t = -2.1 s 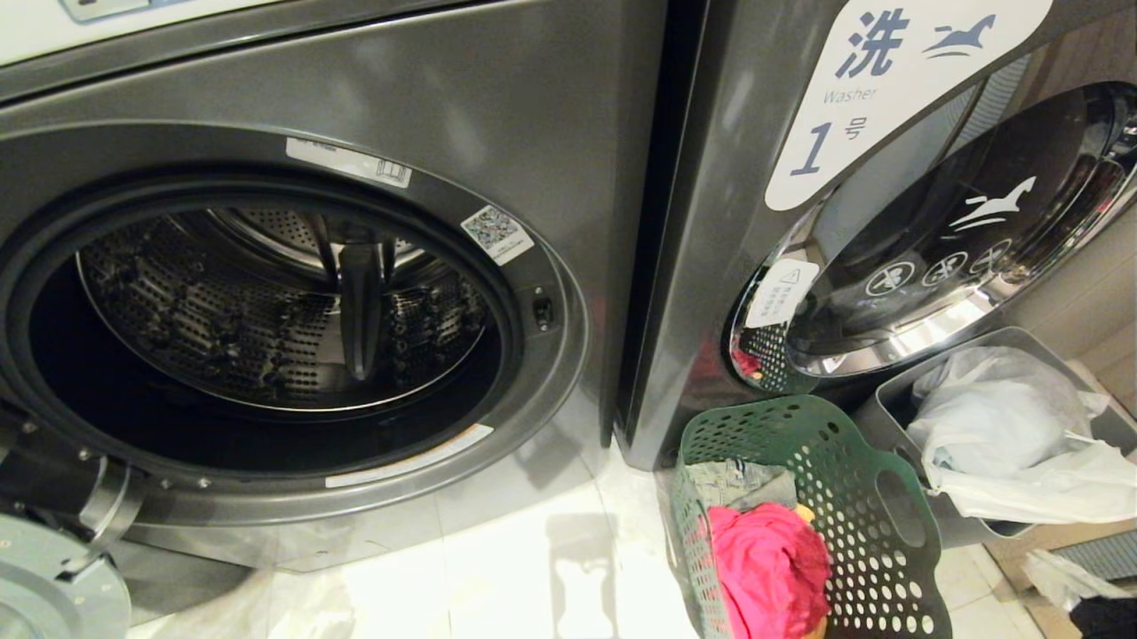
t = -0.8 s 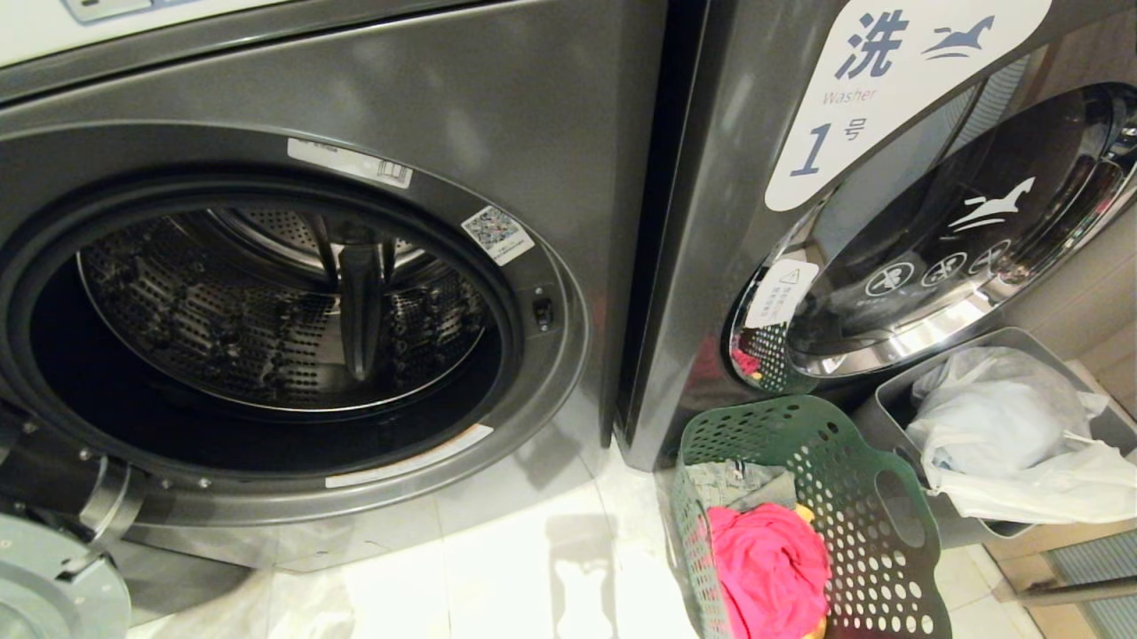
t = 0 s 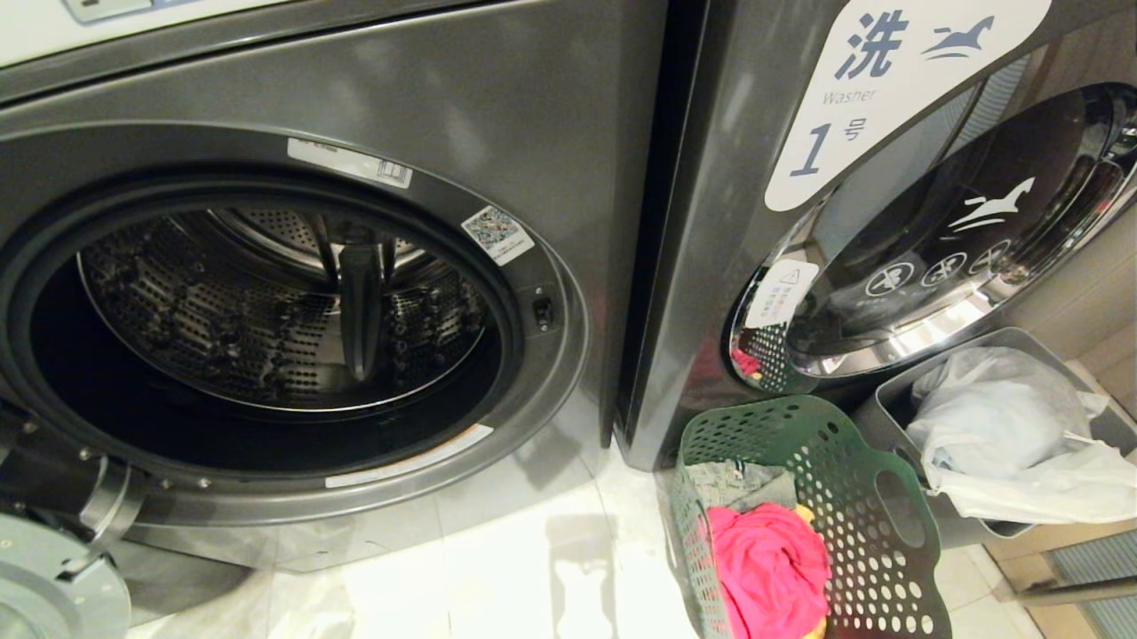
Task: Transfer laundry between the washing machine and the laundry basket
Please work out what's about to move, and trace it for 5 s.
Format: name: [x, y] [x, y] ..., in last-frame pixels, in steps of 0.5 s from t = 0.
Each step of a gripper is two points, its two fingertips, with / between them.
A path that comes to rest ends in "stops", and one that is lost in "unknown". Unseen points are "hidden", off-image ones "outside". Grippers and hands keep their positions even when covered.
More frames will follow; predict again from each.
round glass washer door: [44, 586] [50, 580] [53, 574] [53, 568] [53, 562] [64, 544] [88, 510] [118, 483] [153, 454] [187, 417] [198, 411]

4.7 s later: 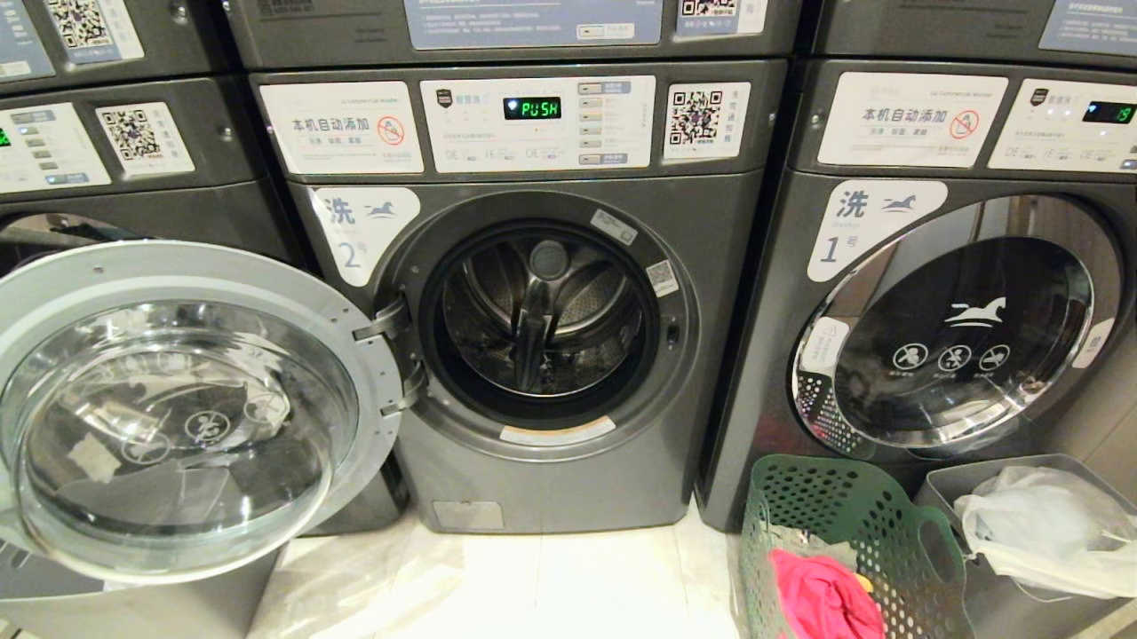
round glass washer door: [188, 412] [207, 410] [227, 412] stops
robot's left gripper: outside outside outside outside outside [86, 182]/[90, 181] [115, 234]/[118, 233] [127, 261]/[130, 260] [127, 273]/[130, 272] [112, 210]/[116, 209] [160, 247]/[163, 247]

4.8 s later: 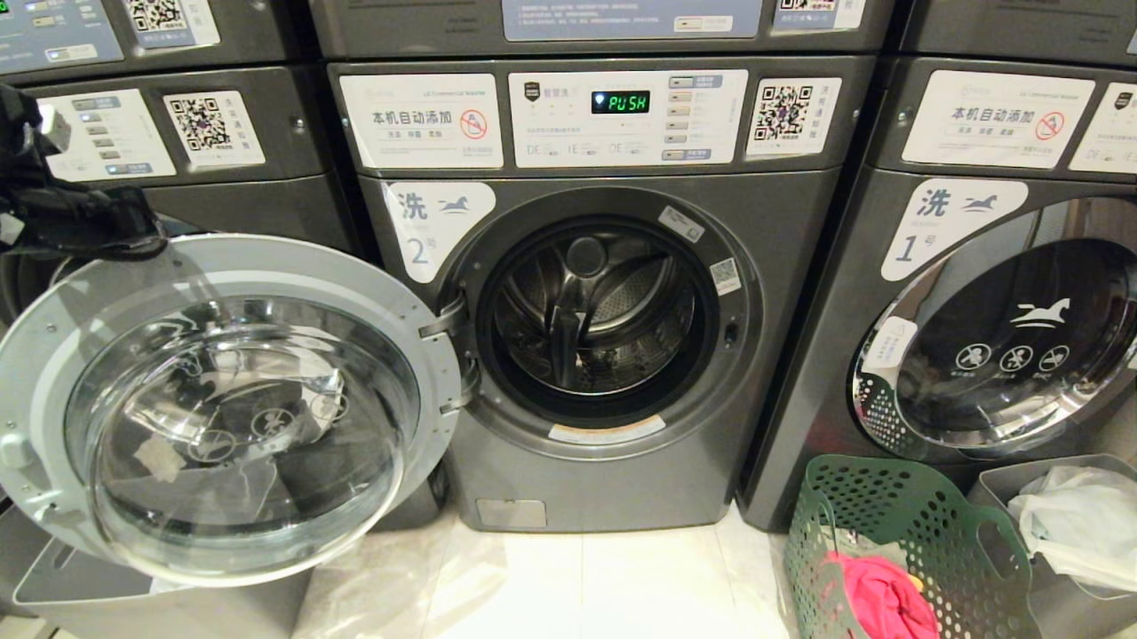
round glass washer door: [227, 412] [225, 433] [233, 465] [399, 473] [566, 383] [605, 341] [597, 345] [585, 381] [573, 417] [533, 451] [523, 458]
robot's left gripper: [142, 226]/[146, 225] [167, 273]/[170, 272] [180, 309]/[183, 308] [308, 296]/[311, 295] [507, 256]/[510, 255] [373, 151]/[376, 148] [90, 208]/[94, 205] [52, 301]/[56, 299] [142, 269]/[146, 268] [290, 300]/[294, 299] [406, 317]/[409, 316]
robot's right gripper: outside outside outside outside outside outside outside outside [938, 511]/[938, 507] [880, 459]/[881, 456] [895, 445]/[896, 442]

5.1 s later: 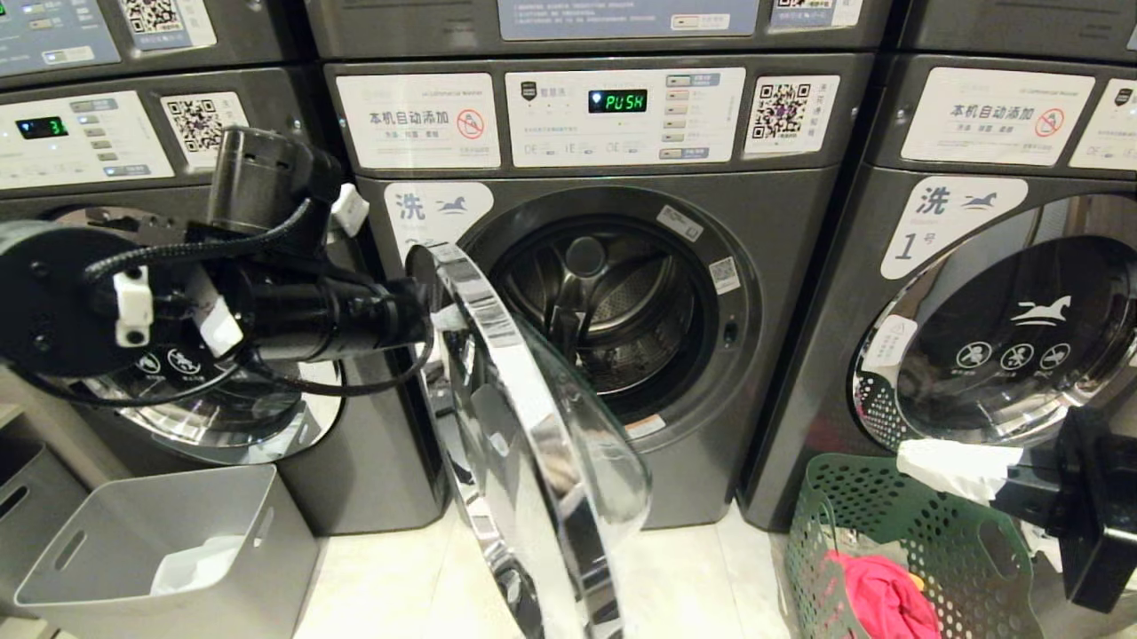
round glass washer door: [528, 456] [596, 398] [600, 340] [600, 325] stops
robot's left gripper: [415, 322]/[418, 321] [515, 256]/[518, 256] [588, 247]/[591, 247] [560, 204]/[563, 204] [531, 169]/[535, 168] [511, 171]/[514, 170] [487, 151]/[490, 150] [464, 131]/[467, 130] [322, 201]/[327, 200] [206, 423]/[211, 423] [171, 527]/[176, 527]
robot's right gripper: [898, 446]/[899, 443] [903, 449]/[904, 446] [857, 426]/[858, 425] [771, 365]/[773, 364] [744, 347]/[746, 347] [735, 331]/[737, 331] [735, 329]/[737, 328] [728, 312]/[730, 311] [854, 257]/[856, 256] [1091, 580]/[1094, 577] outside

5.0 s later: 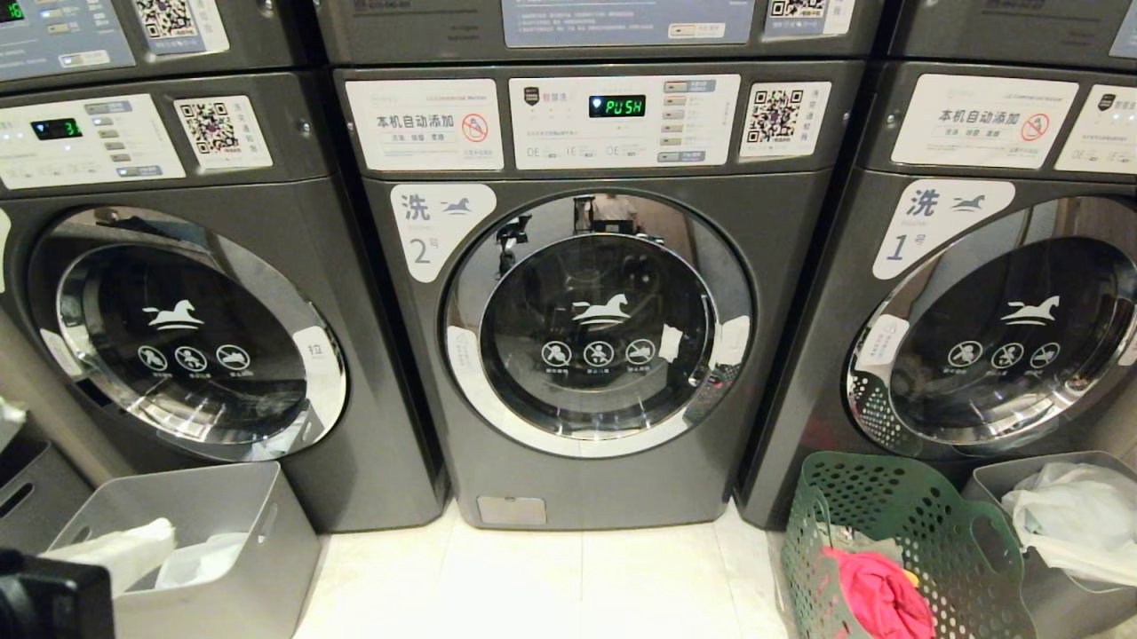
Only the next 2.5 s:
robot's left gripper: [171, 527]/[176, 527] outside outside outside outside outside

